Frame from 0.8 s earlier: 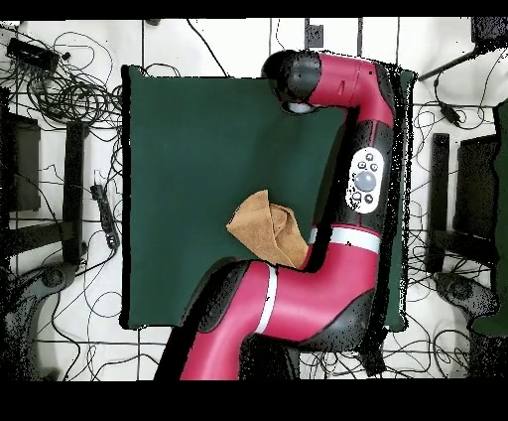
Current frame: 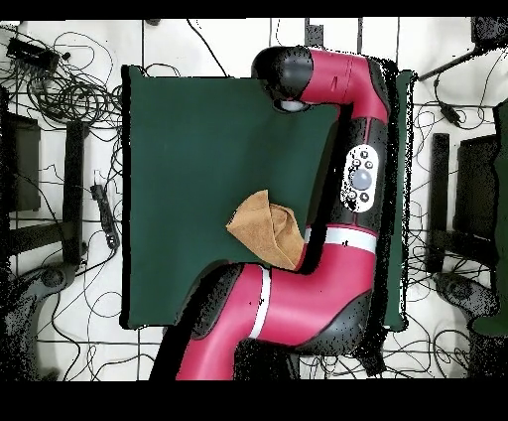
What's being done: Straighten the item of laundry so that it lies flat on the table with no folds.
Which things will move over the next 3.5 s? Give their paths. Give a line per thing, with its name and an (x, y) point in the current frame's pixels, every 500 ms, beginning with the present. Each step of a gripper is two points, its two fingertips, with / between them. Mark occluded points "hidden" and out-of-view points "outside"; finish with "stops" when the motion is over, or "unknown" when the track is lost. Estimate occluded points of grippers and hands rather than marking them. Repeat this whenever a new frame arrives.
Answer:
gripper: (287, 90)/(303, 90) (287, 93)/(304, 93) (287, 89)/(304, 89) (287, 89)/(304, 89) (287, 89)/(304, 89) (289, 96)/(306, 96) (291, 123)/(308, 123) (301, 151)/(319, 151)

